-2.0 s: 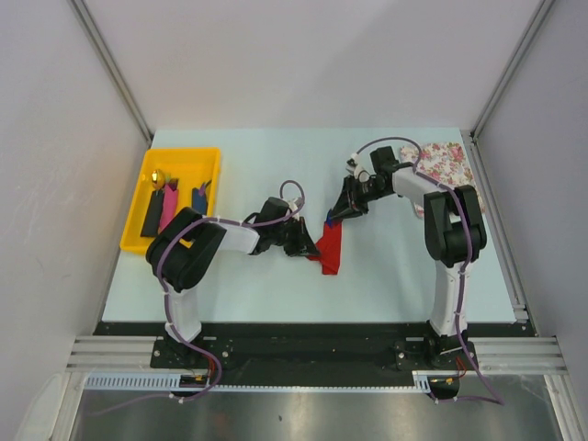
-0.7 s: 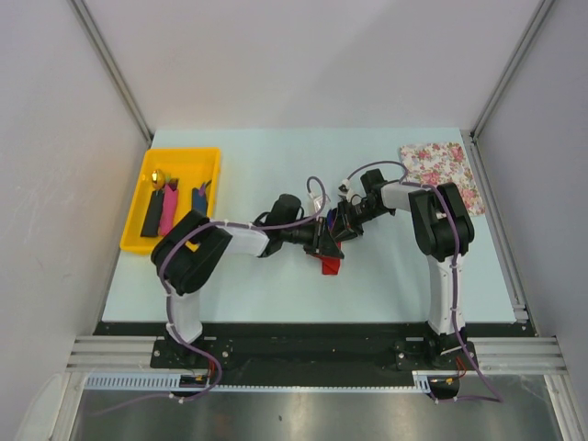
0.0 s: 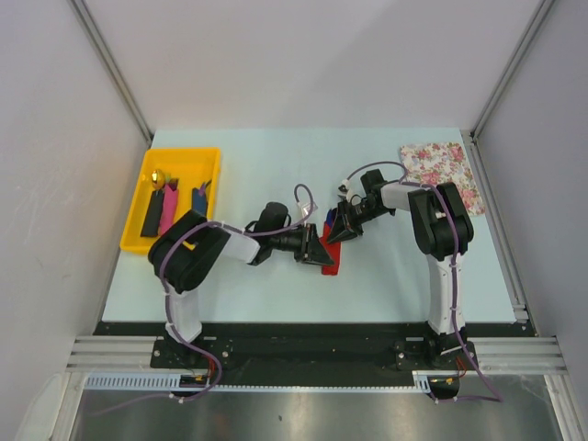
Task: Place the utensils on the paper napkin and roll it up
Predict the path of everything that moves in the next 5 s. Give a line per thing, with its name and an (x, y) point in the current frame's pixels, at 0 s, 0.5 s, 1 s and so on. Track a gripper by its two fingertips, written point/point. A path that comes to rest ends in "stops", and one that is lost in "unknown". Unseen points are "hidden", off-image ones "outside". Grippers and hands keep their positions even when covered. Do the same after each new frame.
robot's left gripper: (332, 263)/(334, 262) (333, 256)/(335, 256) (323, 254)/(328, 253) (327, 246)/(328, 246) (320, 257)/(320, 257) (320, 257)/(320, 257) (315, 254)/(317, 254) (314, 229)/(325, 227) (322, 235)/(332, 235) (327, 235)/(331, 235) (327, 235)/(327, 235)
robot's right gripper: (327, 242)/(328, 243) (327, 242)/(328, 243) (327, 242)/(328, 243) (327, 242)/(328, 243) (327, 239)/(329, 240) (327, 246)/(328, 247) (326, 260)/(328, 260) (326, 260)/(327, 260) (326, 260)/(328, 260) (327, 259)/(328, 260) (330, 256)/(334, 258)

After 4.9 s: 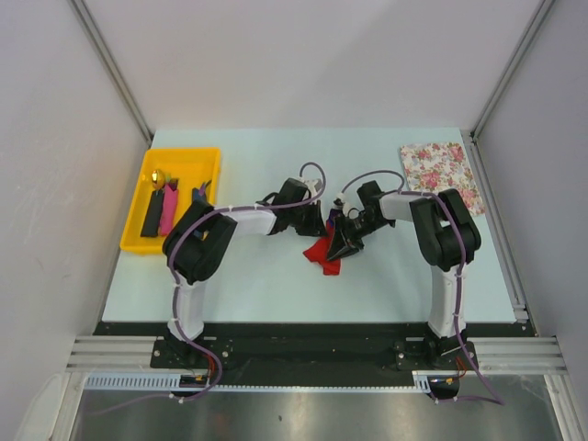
red paper napkin: (326, 250) (330, 247) (327, 242) (327, 213) (320, 183) (315, 190) (310, 204) (311, 204) (312, 199) (313, 177) (317, 162)
shiny purple spoon: (333, 239) (334, 235) (335, 231) (339, 199) (335, 166) (336, 172) (333, 185) (334, 187) (333, 187) (339, 160) (343, 148)
shiny blue knife: (331, 240) (333, 237) (334, 233) (338, 201) (334, 168) (335, 175) (331, 188) (331, 189) (330, 190) (333, 162) (338, 150)
robot's left gripper: (327, 235)/(327, 235) (330, 230)/(330, 230) (331, 229)/(331, 229) (336, 207)/(336, 207) (327, 159)/(327, 159) (325, 170)/(325, 170) (322, 187)/(322, 187) (323, 190)/(323, 190) (320, 185)/(320, 185) (296, 152)/(305, 172) (293, 159)/(305, 170)
robot's right gripper: (328, 258)/(330, 260) (342, 235)/(351, 241) (345, 238)/(357, 245) (349, 212)/(360, 213) (357, 203)/(371, 184) (341, 202)/(348, 177) (335, 216)/(336, 186) (324, 204)/(324, 185) (320, 190)/(320, 190) (328, 154)/(328, 154) (335, 140)/(335, 140)

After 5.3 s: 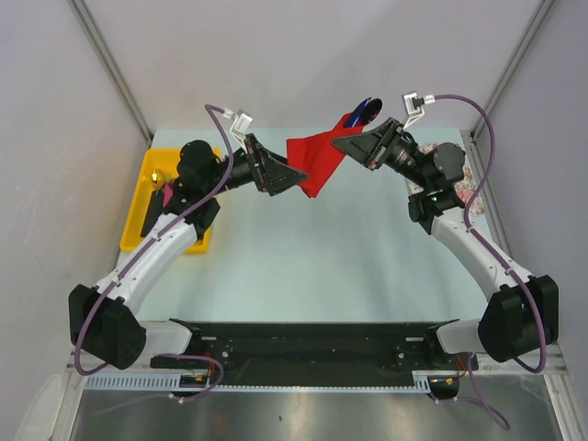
red paper napkin: (320, 154) (318, 150) (319, 146) (317, 141) (317, 140) (318, 139) (317, 141) (314, 147) (319, 145) (323, 143) (324, 145)
shiny purple spoon: (345, 141) (345, 137) (347, 134) (345, 130) (345, 128) (346, 127) (345, 128) (339, 133) stops
shiny blue knife: (341, 144) (340, 140) (342, 137) (341, 132) (341, 130) (342, 129) (340, 130) (334, 135) stops
robot's left gripper: (298, 164)/(308, 174) (309, 167)/(315, 178) (316, 170)/(316, 170) (316, 166)/(316, 166) (317, 166)/(317, 166) (306, 160)/(311, 167) (267, 119)/(283, 143) (296, 137)/(312, 163) (302, 139)/(317, 162) (310, 141)/(318, 157) (321, 152)/(325, 161)
robot's right gripper: (334, 139)/(334, 139) (332, 134)/(332, 134) (335, 131)/(335, 131) (336, 125)/(336, 124) (328, 129)/(328, 129) (327, 127)/(327, 127) (329, 127)/(329, 127) (321, 134)/(321, 134) stops

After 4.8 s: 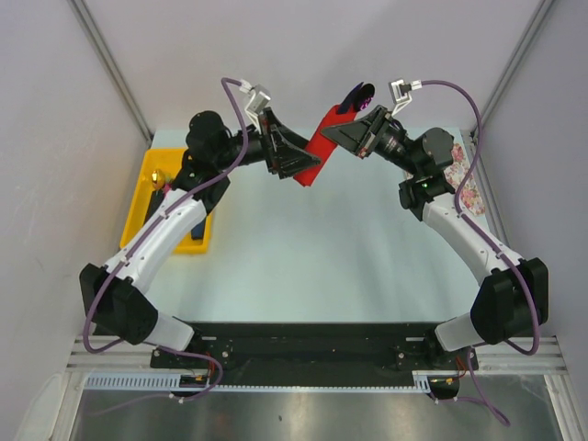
shiny purple spoon: (341, 130) (340, 132) (339, 135) (335, 130) (335, 130) (335, 130) (335, 128) (334, 126) stops
shiny blue knife: (335, 131) (334, 134) (333, 137) (330, 133) (329, 132) (329, 132) (329, 130) (329, 129) (325, 129) stops
robot's left gripper: (315, 146)/(321, 159) (324, 155)/(325, 161) (325, 164)/(325, 164) (322, 159)/(322, 159) (322, 158)/(322, 158) (321, 157)/(322, 160) (313, 162)/(317, 173) (319, 171)/(319, 173) (286, 153)/(296, 170) (296, 162)/(304, 178) (309, 176)/(309, 177)
robot's right gripper: (322, 129)/(322, 129) (320, 132)/(320, 132) (319, 139)/(319, 139) (320, 149)/(321, 132) (314, 148)/(316, 139) (313, 146)/(313, 146) (314, 143)/(314, 143) (315, 142)/(315, 142) (314, 139)/(314, 139) (308, 142)/(308, 142) (309, 142)/(309, 142)

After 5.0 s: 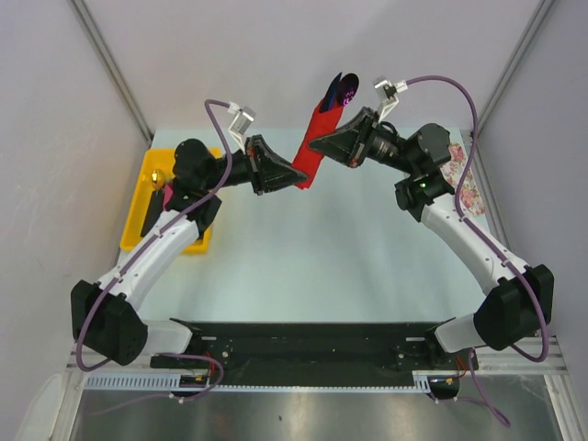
red paper napkin: (317, 144) (315, 143) (311, 150) (309, 154) (308, 156) (307, 158) (305, 160) (301, 162) (295, 165) (272, 169) (220, 189)
shiny purple spoon: (330, 126) (329, 126) (324, 132) (321, 135) (319, 137) (317, 139) (315, 141) (310, 143) (304, 146) (279, 152) (224, 176)
shiny blue knife: (322, 128) (322, 128) (317, 133) (313, 138) (312, 140) (311, 141) (309, 143) (304, 145) (297, 147) (274, 153) (221, 176)
robot's left gripper: (309, 176)/(309, 176) (295, 168)/(300, 182) (302, 164)/(307, 177) (314, 174)/(314, 175) (312, 179)/(312, 179) (310, 176)/(310, 176) (282, 156)/(290, 167) (288, 165)/(292, 176) (296, 177)/(296, 178) (273, 176)/(273, 176) (214, 190)/(214, 190)
robot's right gripper: (308, 142)/(308, 142) (309, 141)/(309, 141) (303, 148)/(303, 148) (302, 152)/(302, 152) (300, 164)/(302, 155) (302, 165)/(302, 165) (303, 167)/(303, 167) (298, 170)/(298, 170) (294, 172)/(294, 172) (286, 174)/(290, 163) (287, 175)/(294, 165)

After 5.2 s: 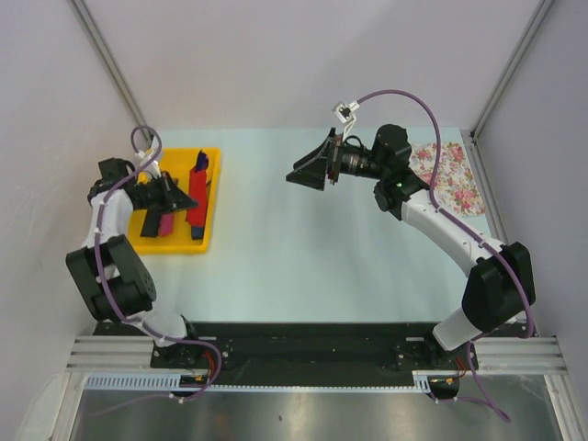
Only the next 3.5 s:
red paper napkin: (197, 198) (188, 209) (192, 213) (190, 212) (188, 211) (187, 213) stops
shiny purple spoon: (199, 187) (190, 200) (194, 204) (192, 203) (190, 203) (189, 205) stops
shiny blue knife: (198, 186) (189, 199) (193, 204) (190, 203) (188, 202) (187, 204) (186, 206) (185, 208)
robot's left gripper: (197, 204)/(197, 204) (188, 215)/(188, 215) (193, 218)/(193, 218) (191, 217)/(191, 217) (189, 217)/(189, 217) (187, 218)/(187, 218) (180, 225)/(185, 221) (176, 219)/(184, 215)

